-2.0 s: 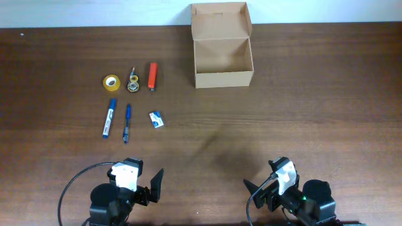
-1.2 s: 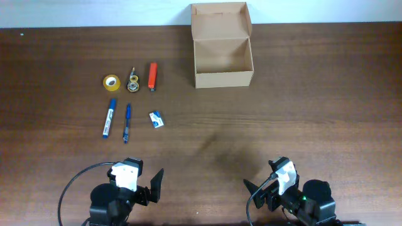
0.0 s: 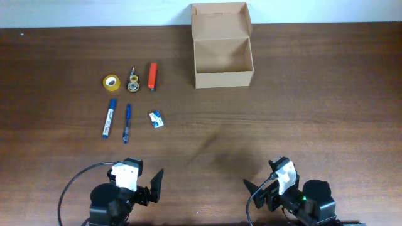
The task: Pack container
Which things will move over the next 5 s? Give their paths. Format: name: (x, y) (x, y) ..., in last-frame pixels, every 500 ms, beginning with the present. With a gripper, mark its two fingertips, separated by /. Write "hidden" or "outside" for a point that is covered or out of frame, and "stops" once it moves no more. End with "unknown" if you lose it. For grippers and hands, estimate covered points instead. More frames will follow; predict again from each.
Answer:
open cardboard box: (222, 46) (222, 46) (222, 46) (222, 46) (222, 46) (222, 46) (222, 46) (219, 54) (216, 62) (212, 75) (210, 99)
robot's right gripper: (245, 181)/(268, 163) (245, 181)/(268, 163) (246, 167)/(271, 152) (255, 152)/(279, 147) (247, 132)/(273, 134) (231, 82)/(259, 81) (239, 49)/(265, 46) (243, 61)/(247, 60) (250, 73)/(250, 73) (244, 87)/(244, 87) (245, 112)/(245, 112)

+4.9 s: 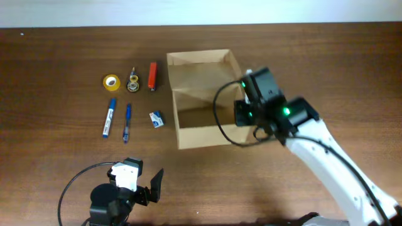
open cardboard box: (208, 99) (217, 97) (211, 97) (210, 104) stops
robot's right gripper: (244, 110)/(244, 110) (249, 116)/(249, 116) (241, 114)/(241, 114) (227, 115)/(254, 115) (240, 130)/(273, 126) (255, 165)/(286, 151) (259, 168)/(290, 153) (259, 166)/(286, 148) (257, 165)/(283, 148) (264, 171)/(293, 150) (264, 175)/(293, 154)

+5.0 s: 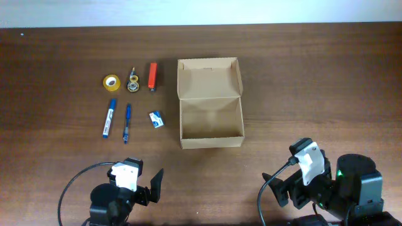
robot's left gripper: (133, 163)/(162, 171) (133, 163)/(162, 171) (133, 163)/(162, 171) (133, 161)/(162, 169) (136, 158)/(165, 168) (121, 146)/(153, 150) (111, 103)/(143, 104) (112, 71)/(141, 74) (124, 59)/(152, 64) (145, 69)/(171, 76) (144, 76)/(165, 81)

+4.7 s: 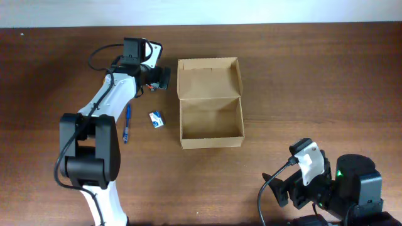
red stapler: (153, 77) hidden hidden hidden (155, 77) hidden (153, 60) (193, 92) (215, 116) (209, 126) (205, 127)
robot's left gripper: (143, 70)/(169, 77) (145, 75)/(163, 80) (149, 80)/(162, 84) (150, 82)/(161, 85) (153, 84)/(157, 85) (143, 66)/(148, 67) (148, 65)/(153, 68) (196, 103)/(199, 107) (204, 119)/(205, 124) (200, 128)/(201, 132) (195, 127)/(196, 132)

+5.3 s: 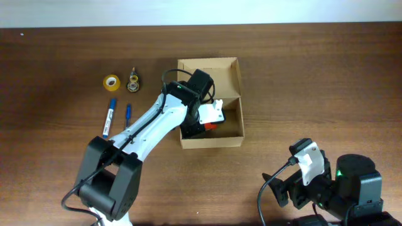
small blue and white staple box: hidden hidden hidden (156, 119) (156, 119) (156, 119) (156, 119) (156, 119) (156, 119) hidden (200, 87)
robot's left gripper: (193, 124)/(196, 134) (194, 121)/(197, 133) (186, 76)/(195, 89) (129, 88)/(145, 90) (138, 112)/(152, 107) (150, 121)/(164, 116) (148, 124)/(163, 118) (150, 123)/(164, 118) (154, 121)/(160, 119) (147, 106)/(154, 104) (184, 85)/(191, 88)

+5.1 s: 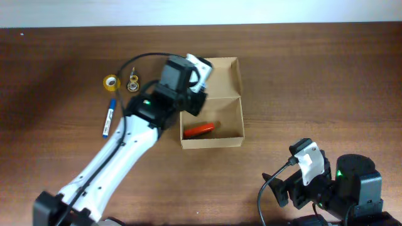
small blue and white staple box: (200, 87) (232, 115) (231, 124) (231, 129) stops
robot's left gripper: (198, 88)/(204, 92) (229, 110)/(233, 116) (230, 120)/(232, 127) (232, 124)/(233, 131) (232, 122)/(233, 135) (231, 103)/(235, 118) (167, 53)/(183, 65) (118, 55)/(139, 59) (129, 68)/(150, 70) (129, 76)/(149, 78) (124, 78)/(143, 78)

